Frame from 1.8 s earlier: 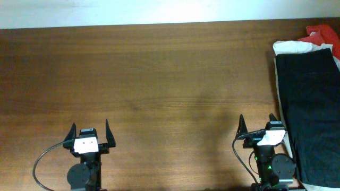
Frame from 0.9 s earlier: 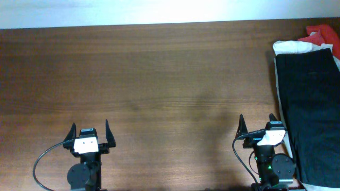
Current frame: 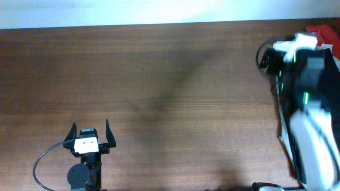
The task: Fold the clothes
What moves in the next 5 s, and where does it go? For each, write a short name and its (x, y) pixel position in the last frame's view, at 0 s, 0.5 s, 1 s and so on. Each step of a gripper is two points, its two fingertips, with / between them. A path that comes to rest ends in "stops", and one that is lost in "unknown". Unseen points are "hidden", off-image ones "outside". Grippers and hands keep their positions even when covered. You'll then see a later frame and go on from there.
black shorts: (314, 116) (314, 116) (314, 116) (314, 116) (314, 116) (316, 111) (236, 93) (170, 89) (161, 94) (161, 94) (165, 96)
robot's right gripper: (271, 45)/(302, 51) (267, 58)/(292, 57) (279, 65)/(292, 65) (273, 62)/(286, 61) (279, 63)/(287, 62) (300, 47)/(300, 47) (187, 32)/(187, 31) (101, 82)/(112, 77) (210, 64)/(235, 65) (205, 90)/(220, 91) (217, 98)/(218, 98)

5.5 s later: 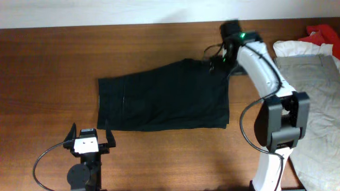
black shorts: (169, 98) (169, 98) (169, 98) (169, 98) (162, 97) (137, 94) (151, 90) (166, 91) (168, 92) stops
robot's left gripper: (73, 124)/(104, 120) (77, 114)/(110, 116) (87, 70)/(113, 74) (88, 101)/(106, 94) (108, 104)/(110, 102) (75, 88)/(75, 88) (126, 72)/(126, 72) (165, 70)/(165, 70) (173, 78)/(182, 80) (194, 107)/(194, 107) (188, 90)/(190, 91)
robot's right gripper: (214, 70)/(238, 70) (259, 36)/(285, 43) (267, 36)/(294, 45) stops

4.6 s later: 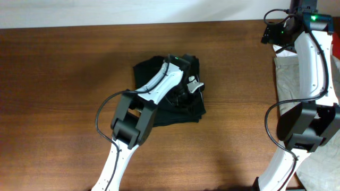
black shorts: (169, 92) (169, 92) (169, 92) (169, 92) (169, 92) (171, 92) (150, 73) (47, 71) (54, 54) (52, 50) (52, 50)
robot's left gripper: (195, 113)/(195, 113) (169, 75)/(172, 76) (179, 70)/(179, 70) (174, 62)/(176, 62) (107, 67)/(132, 65) (136, 99)/(153, 97) (132, 77)/(132, 77) (32, 99)/(32, 99) (55, 73)/(55, 73) (43, 75)/(52, 61) (29, 69)/(29, 69)

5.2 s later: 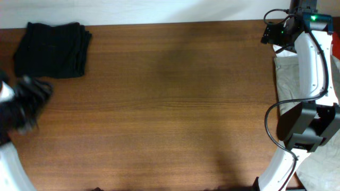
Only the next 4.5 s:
robot's left gripper: (37, 104)/(50, 83) (54, 146)/(85, 128) (74, 120)/(102, 114) (78, 123)/(109, 120) stops
robot's right gripper: (267, 36)/(294, 45) (267, 36)/(294, 45) (267, 36)/(294, 45) (267, 36)/(294, 45) (267, 36)/(294, 45) (273, 9)/(310, 17) (254, 108)/(284, 112) (238, 115)/(263, 114) stops

